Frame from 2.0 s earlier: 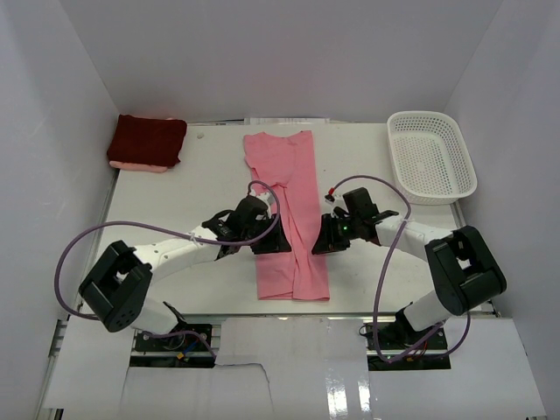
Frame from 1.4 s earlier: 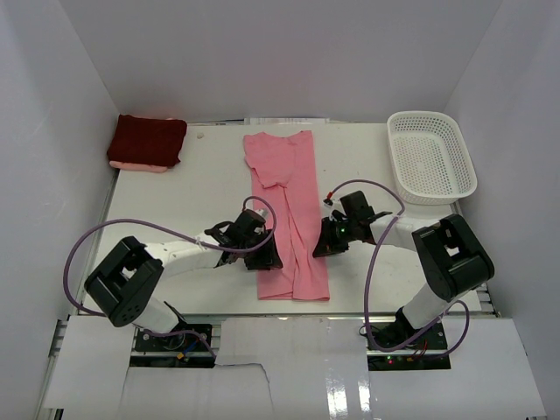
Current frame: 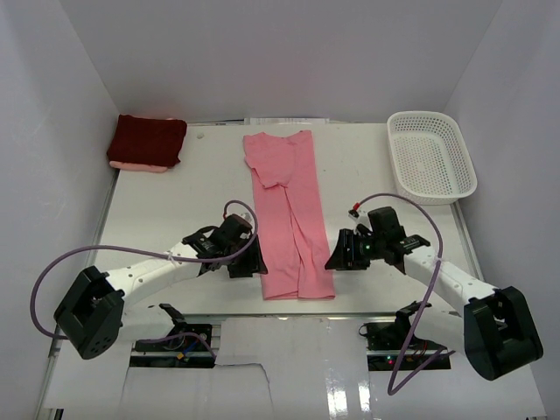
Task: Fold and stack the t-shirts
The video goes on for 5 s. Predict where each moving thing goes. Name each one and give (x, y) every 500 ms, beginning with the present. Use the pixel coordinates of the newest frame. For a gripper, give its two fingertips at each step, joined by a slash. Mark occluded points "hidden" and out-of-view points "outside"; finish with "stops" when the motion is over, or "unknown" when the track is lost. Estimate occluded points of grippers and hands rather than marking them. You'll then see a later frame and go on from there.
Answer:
pink t-shirt: (289, 213) (289, 213) (289, 213) (289, 213) (289, 214) (288, 215) (288, 219) (287, 218) (285, 211) (283, 204) (283, 194)
robot's left gripper: (252, 274)/(268, 271) (245, 289)/(262, 282) (248, 288)/(264, 281) (258, 292)/(272, 284) (268, 295)/(275, 291) (265, 296)/(265, 296) (261, 298)/(261, 298) (264, 292)/(264, 292) (255, 275)/(255, 275) (256, 260)/(256, 260) (256, 227)/(256, 227)
robot's right gripper: (325, 266)/(336, 266) (328, 290)/(337, 294) (330, 293)/(330, 293) (330, 292)/(330, 292) (330, 292)/(331, 292) (331, 292)/(331, 292) (330, 302)/(330, 303) (320, 289)/(321, 289) (317, 278)/(318, 278) (311, 257)/(312, 257) (312, 228)/(312, 228)

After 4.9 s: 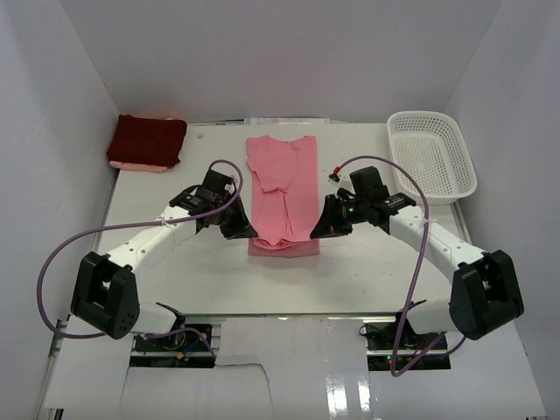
robot's left gripper: (256, 235)/(256, 235) (256, 208)/(256, 208) (259, 193)/(259, 193) (259, 188)/(259, 188) (261, 192)/(261, 192) (261, 186)/(261, 186) (261, 185)/(261, 185) (261, 185)/(265, 182) (252, 182)/(262, 175) (250, 176)/(253, 174) (269, 229)/(269, 229)
robot's right gripper: (311, 235)/(312, 235) (311, 216)/(312, 216) (313, 199)/(314, 199) (313, 194)/(314, 194) (310, 187)/(310, 187) (310, 186)/(311, 186) (312, 183)/(312, 183) (311, 180)/(312, 180) (308, 171)/(316, 174) (305, 180)/(306, 180) (280, 191)/(280, 191)

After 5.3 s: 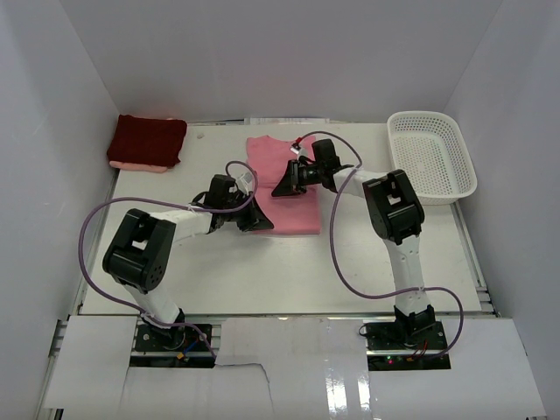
robot's left gripper: (273, 226)/(273, 226) (281, 232)/(281, 232) (282, 233)/(282, 233) (280, 235)/(280, 235) (255, 202)/(267, 198) (251, 219)/(257, 215) (268, 225)/(268, 225) (269, 225)/(269, 225) (265, 229)/(266, 229) (254, 212)/(263, 208) (249, 241)/(258, 235)
robot's right gripper: (273, 193)/(273, 194) (272, 194)/(272, 194) (269, 186)/(269, 186) (273, 157)/(274, 158) (296, 192)/(308, 193) (314, 237)/(315, 237) (308, 237)/(309, 237) (309, 226)/(309, 226) (315, 225)/(315, 226) (314, 211)/(325, 214) (317, 229)/(329, 234)

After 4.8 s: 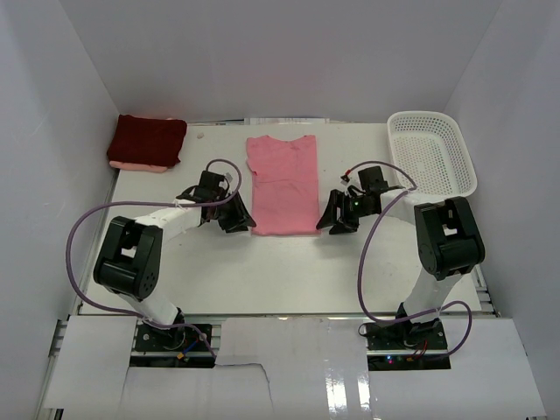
pink t-shirt: (283, 186) (283, 186) (283, 186) (283, 186) (283, 186) (283, 215) (284, 236) (283, 240) (281, 230) (279, 225) (277, 220)
robot's left gripper: (248, 229)/(256, 224) (253, 237)/(262, 230) (253, 235)/(263, 228) (251, 234)/(260, 226) (256, 230)/(256, 230) (253, 263)/(253, 263) (256, 304)/(256, 304) (257, 273)/(257, 273) (253, 248)/(253, 248) (240, 229)/(240, 229) (243, 213)/(243, 213)
robot's right gripper: (317, 227)/(330, 231) (314, 226)/(325, 232) (316, 232)/(317, 233) (316, 232)/(316, 233) (317, 232)/(318, 233) (323, 263)/(323, 263) (329, 299)/(329, 299) (327, 278)/(327, 278) (320, 253)/(321, 253) (310, 232)/(310, 232) (311, 219)/(311, 219)

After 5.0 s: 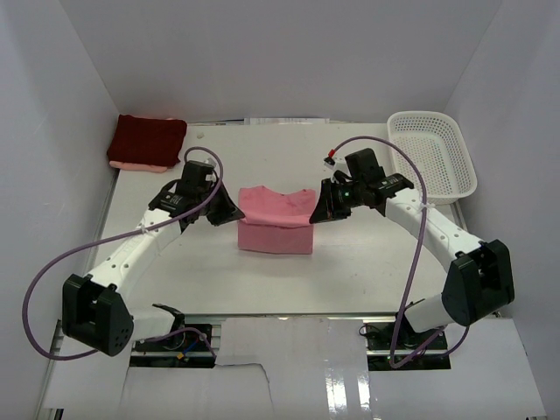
pink t-shirt: (277, 220) (277, 218) (277, 215) (277, 212) (277, 211) (277, 209) (277, 208) (277, 208) (277, 209) (276, 212) (276, 214)
robot's left gripper: (242, 215)/(242, 215) (247, 193)/(247, 193) (252, 187)/(252, 187) (255, 181)/(255, 181) (254, 182)/(254, 182) (245, 177)/(259, 169) (256, 177)/(256, 177) (275, 195)/(275, 195) (286, 213)/(286, 213) (289, 229)/(289, 229) (280, 248)/(280, 248)
robot's right gripper: (311, 220)/(311, 220) (311, 209)/(312, 209) (314, 199)/(314, 200) (313, 194)/(314, 194) (311, 187)/(312, 187) (306, 175)/(313, 176) (300, 191)/(300, 191) (276, 194)/(276, 194) (275, 200)/(275, 200) stops

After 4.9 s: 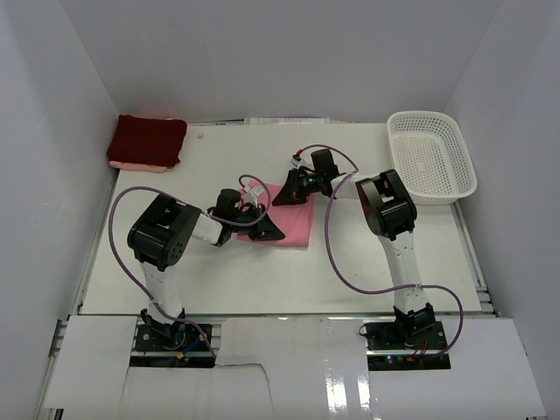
pink t-shirt: (276, 214) (276, 213) (276, 212) (276, 212) (276, 212) (276, 212) (276, 212) (261, 199) (225, 169) (219, 156) (194, 141)
robot's left gripper: (284, 240)/(284, 240) (284, 222)/(284, 222) (246, 211)/(254, 205) (231, 213)/(246, 205) (229, 209)/(247, 201) (238, 209)/(253, 201) (248, 207)/(249, 207) (239, 194)/(240, 194) (199, 149)/(200, 149) (203, 143)/(204, 142) (171, 120)/(172, 119)
robot's right gripper: (274, 202)/(274, 203) (273, 199)/(273, 199) (270, 188)/(273, 189) (274, 154)/(282, 155) (288, 177)/(297, 178) (292, 179)/(301, 180) (295, 180)/(304, 181) (300, 179)/(308, 180) (301, 185)/(310, 186) (302, 188)/(311, 190) (301, 191)/(310, 192)

